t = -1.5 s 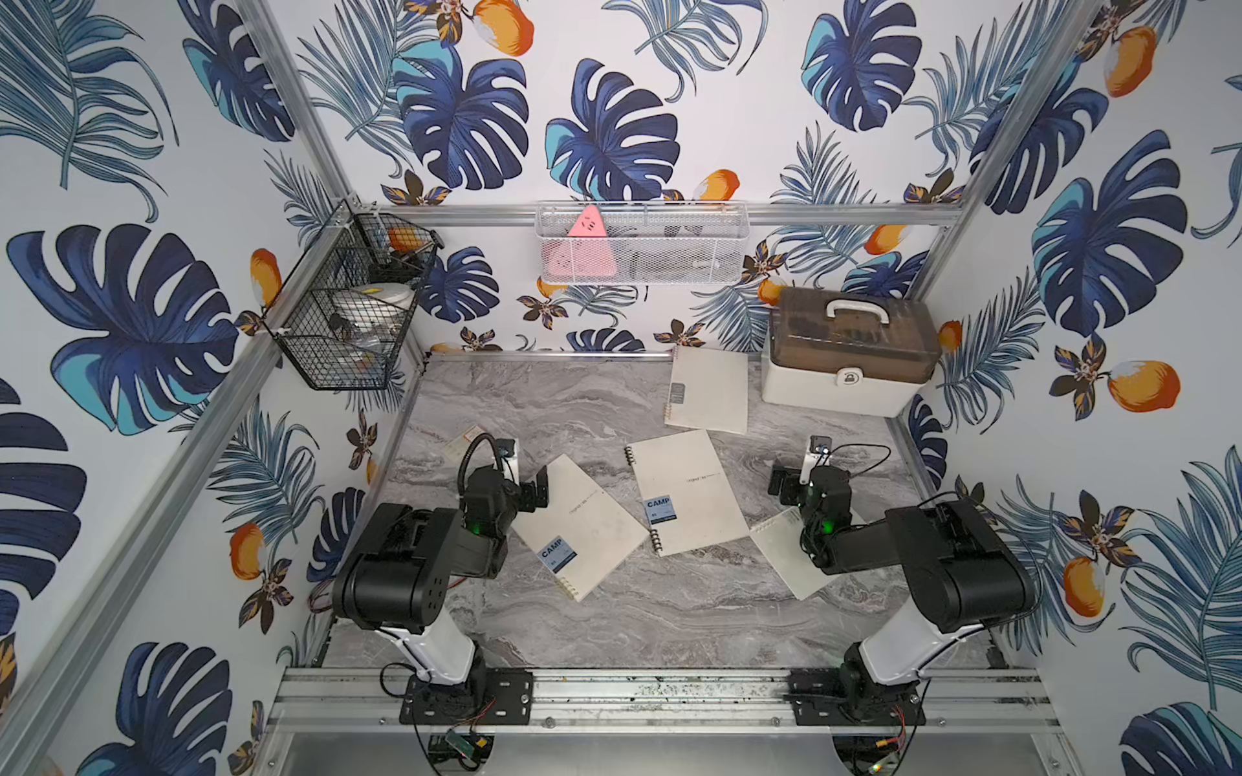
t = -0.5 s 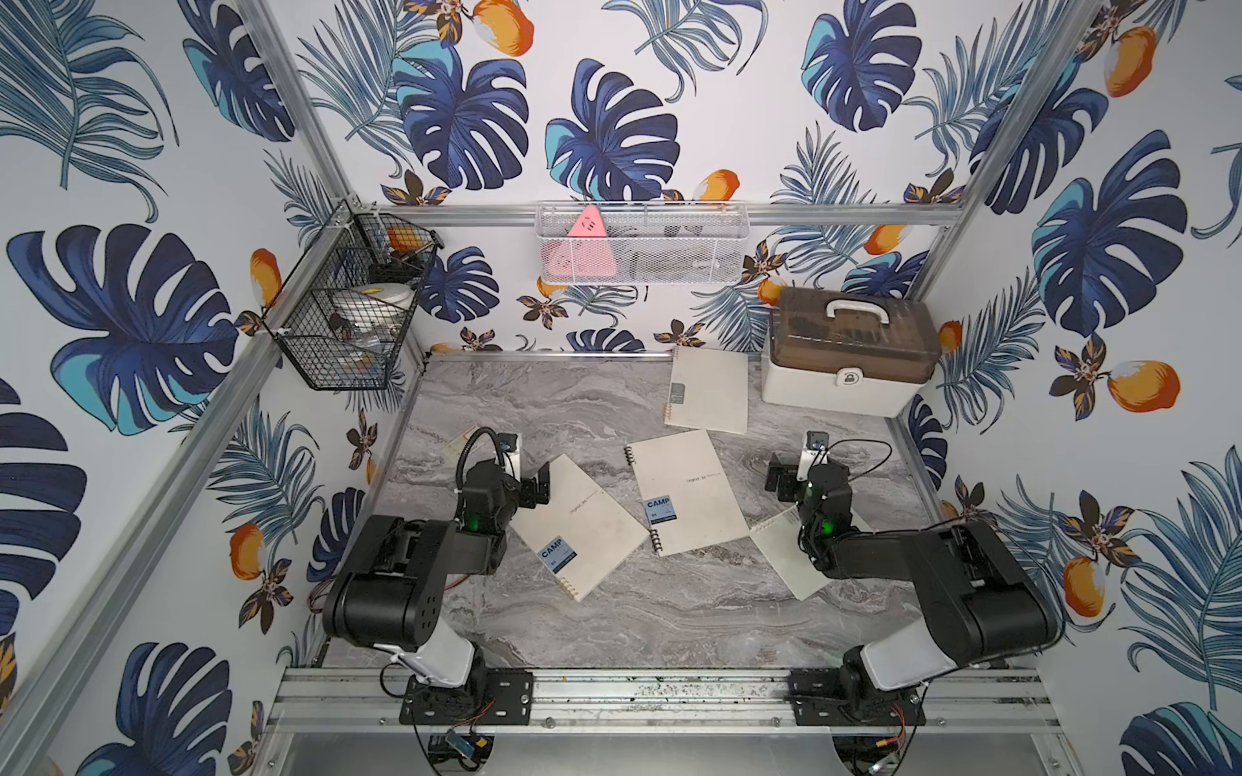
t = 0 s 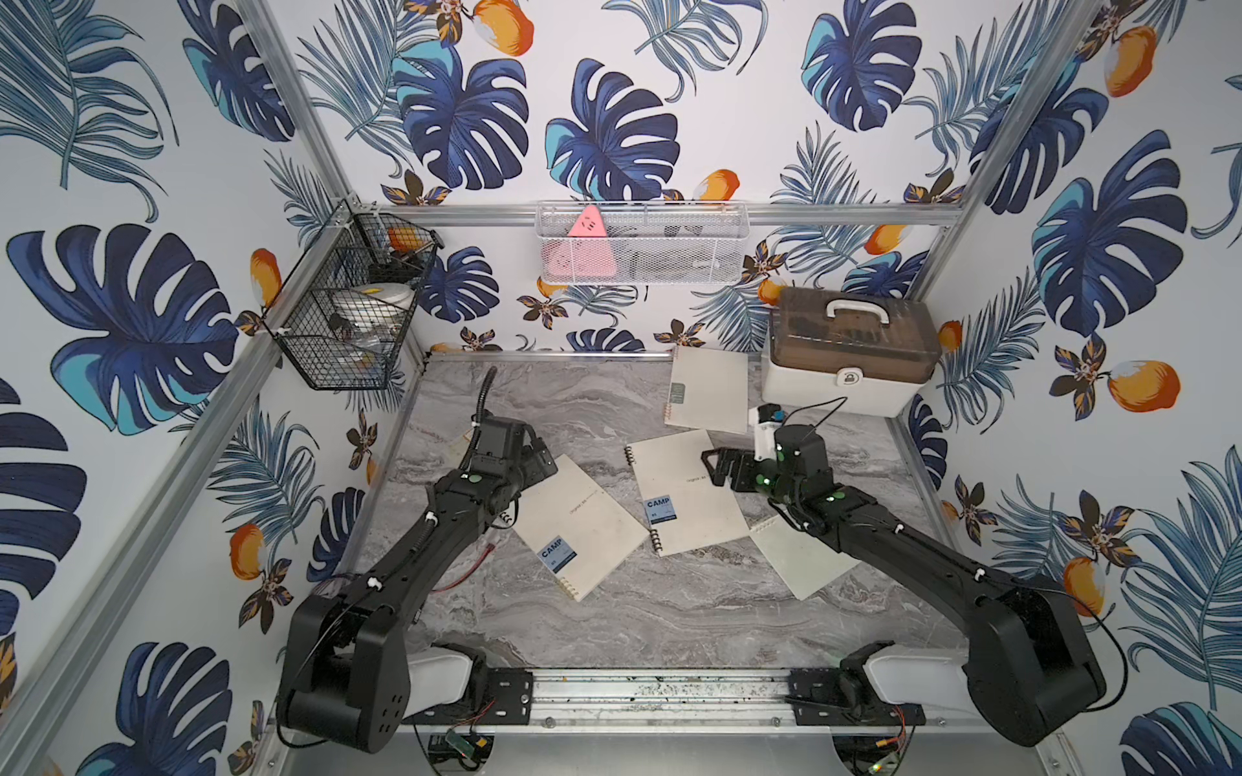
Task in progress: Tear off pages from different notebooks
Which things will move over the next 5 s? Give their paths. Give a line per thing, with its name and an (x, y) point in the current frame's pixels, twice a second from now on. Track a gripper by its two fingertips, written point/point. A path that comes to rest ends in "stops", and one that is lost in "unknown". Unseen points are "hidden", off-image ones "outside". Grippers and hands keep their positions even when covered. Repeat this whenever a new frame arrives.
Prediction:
cream notebook with gold spiral: (576, 526) (580, 520) (583, 515) (587, 510) stops
robot's left gripper: (499, 479)/(543, 456) (495, 545)/(540, 519) (514, 543)/(557, 519) (539, 491)/(581, 475) (545, 498)/(586, 481) (556, 507)/(595, 487) (552, 510)/(591, 490) (550, 509)/(589, 489) (548, 512)/(587, 491) (545, 514)/(583, 492) (552, 507)/(587, 481)
robot's right gripper: (702, 456)/(741, 458) (596, 552)/(630, 525) (601, 552)/(634, 530) (613, 535)/(647, 519) (612, 520)/(634, 514) (600, 513)/(620, 509) (625, 513)/(648, 511) (622, 515)/(643, 513) (613, 505)/(633, 502) (607, 517)/(622, 519) (595, 494)/(604, 498)

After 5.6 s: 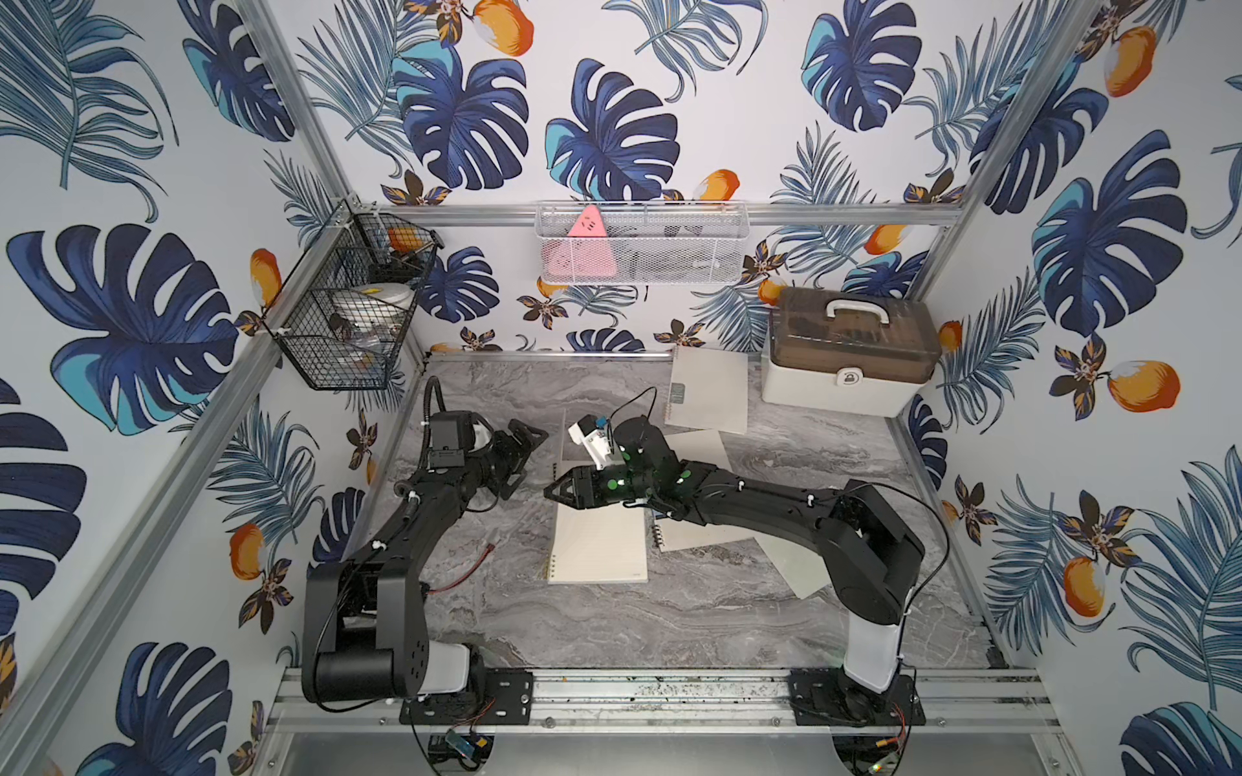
cream notebook with gold spiral: (586, 518) (577, 516) (564, 520) stops
robot's left gripper: (527, 470)/(547, 433) (511, 454)/(525, 416) (510, 469)/(528, 431) (507, 476)/(526, 438) stops
robot's right gripper: (545, 493)/(558, 491) (513, 517)/(527, 510) (534, 515)/(548, 507) (630, 510)/(647, 511) (626, 512)/(637, 513) (627, 514)/(642, 514) (624, 518)/(637, 518) (620, 519)/(634, 517) stops

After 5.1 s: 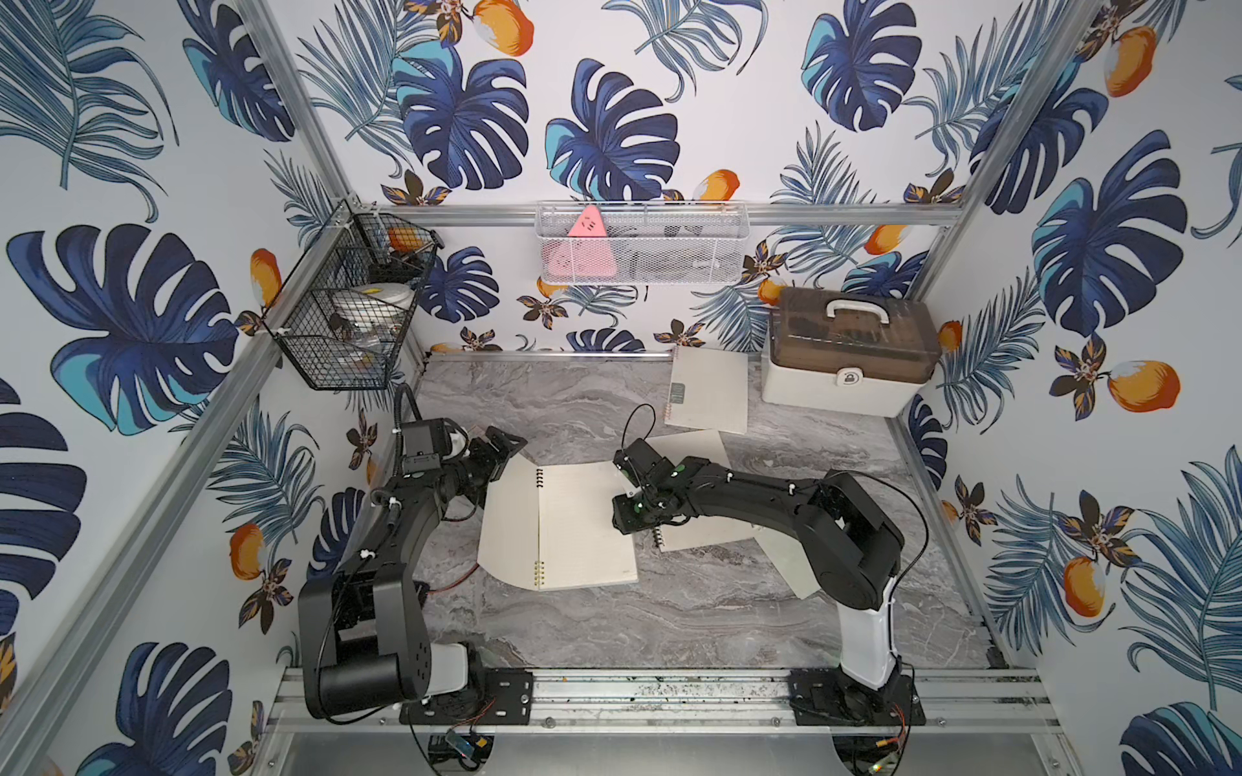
robot's right gripper: (614, 523)/(629, 519) (612, 523)/(627, 518) (614, 532)/(628, 528) (610, 520)/(623, 517) (614, 521)/(628, 516) (610, 518)/(626, 512) (614, 522)/(629, 514) (606, 530)/(620, 525) (595, 489)/(610, 486) (613, 487)/(629, 485) (618, 495)/(634, 491)

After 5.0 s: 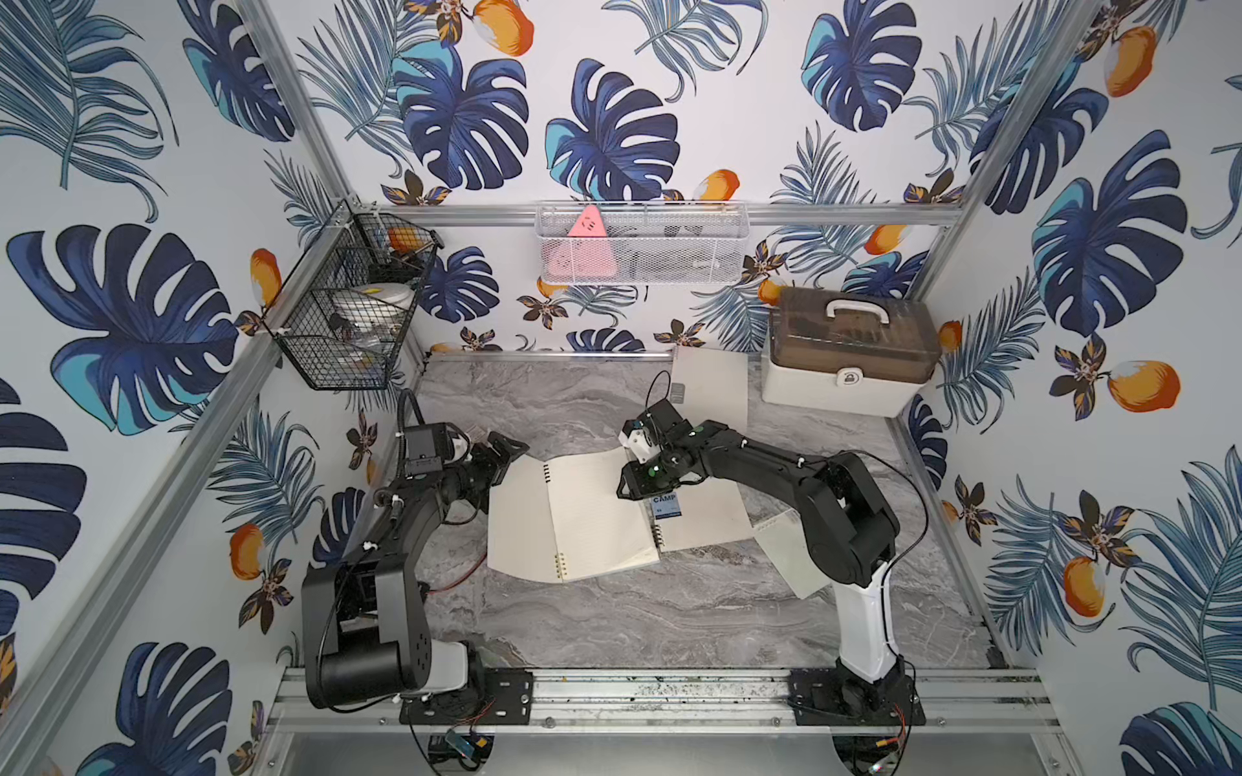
robot's right gripper: (618, 495)/(634, 491) (619, 497)/(635, 492) (623, 499)/(640, 493) (632, 581)/(636, 537) (597, 591)/(592, 547) (587, 577)/(583, 537) (585, 573)/(582, 541) (586, 568)/(583, 538) (589, 569)/(587, 544) (586, 556)/(586, 550) (588, 539)/(599, 499)

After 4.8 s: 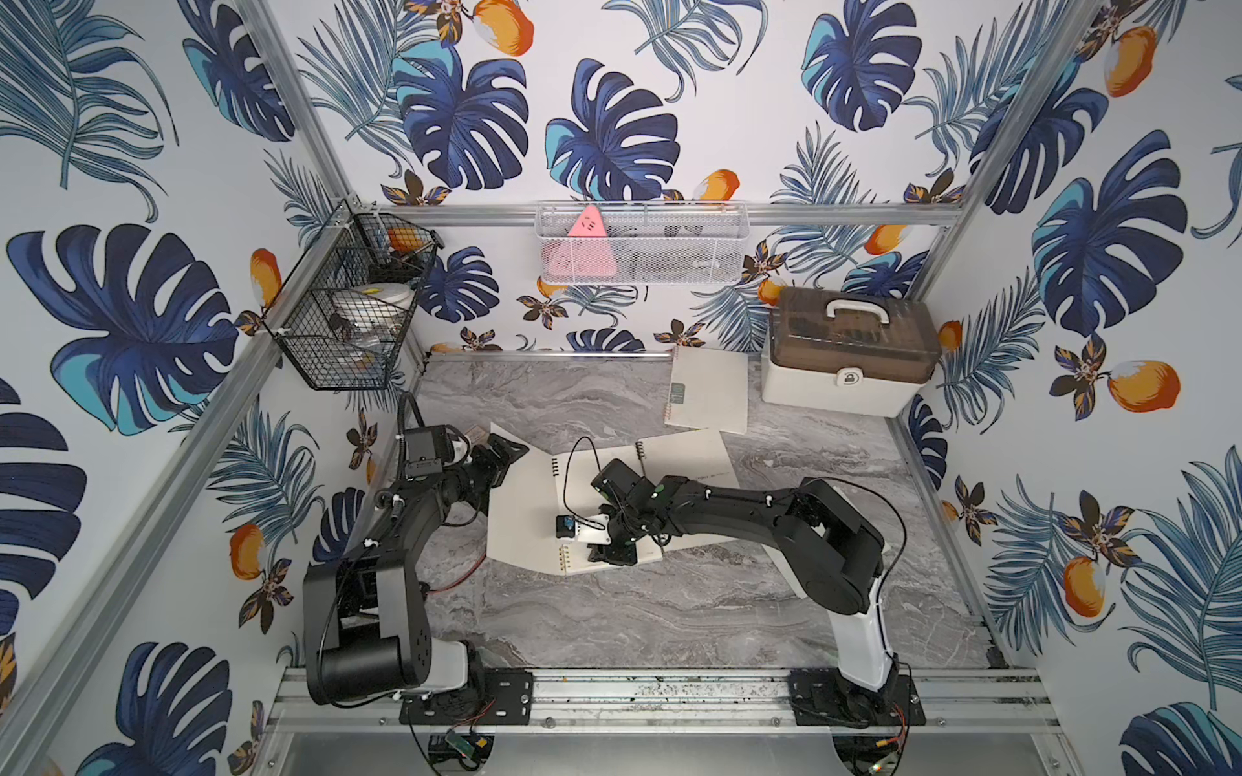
robot's right gripper: (591, 559)/(590, 546) (604, 462)/(632, 443) (605, 472)/(634, 455) (603, 466)/(638, 447) (606, 465)/(614, 461) (612, 463)/(636, 454) (622, 464)/(642, 457) (612, 461)/(627, 454) (608, 474)/(620, 469) (593, 490)/(603, 483) (597, 488)/(600, 484)

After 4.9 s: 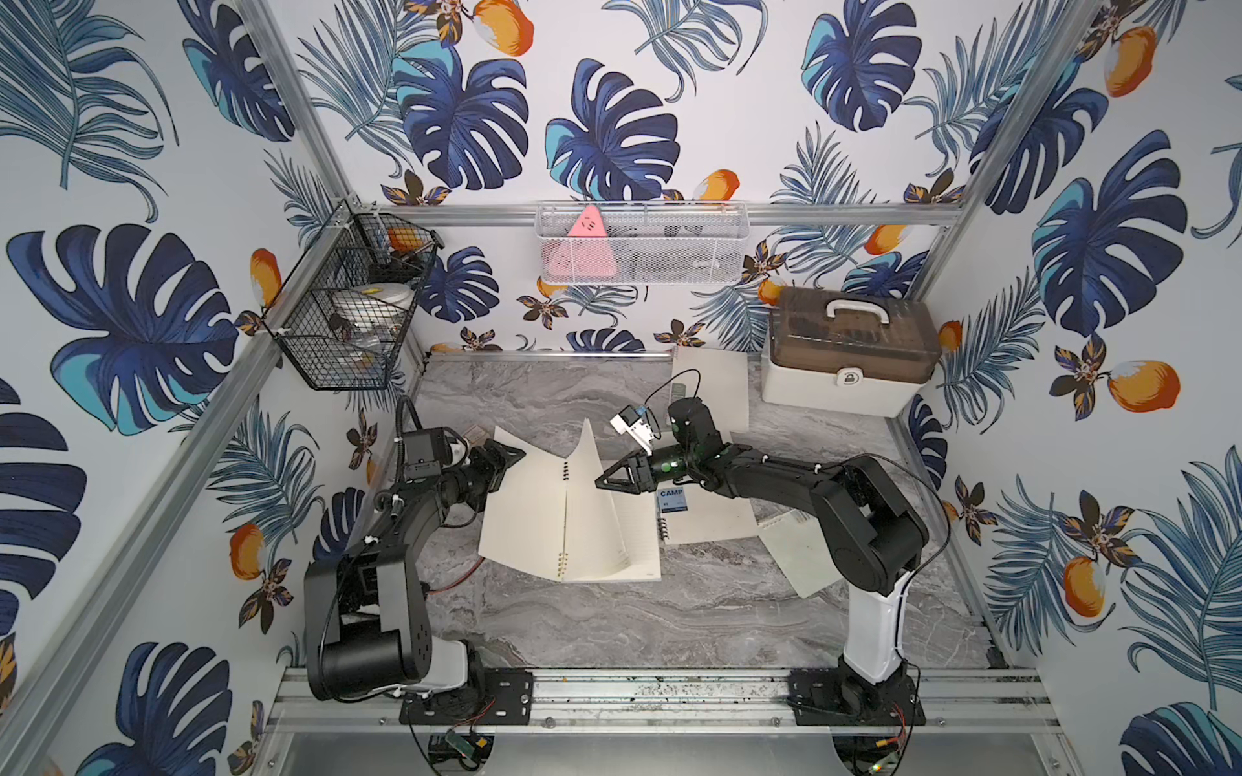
robot's left gripper: (511, 485)/(524, 452) (511, 485)/(524, 452) (511, 485)/(524, 452) (511, 485)/(524, 452) (511, 485)/(524, 453) (511, 486)/(524, 453) (518, 484)/(528, 445) (515, 459)/(522, 424) (512, 462)/(522, 434) (520, 472)/(532, 452) (517, 470)/(522, 461)
robot's right gripper: (596, 484)/(600, 479) (597, 488)/(599, 485) (588, 506)/(597, 498) (593, 520)/(607, 506) (598, 516)/(614, 499) (604, 511)/(609, 507) (558, 507)/(562, 503) (564, 509)/(567, 507) (599, 497)/(617, 491) (619, 479)/(623, 479) (586, 487)/(587, 487)

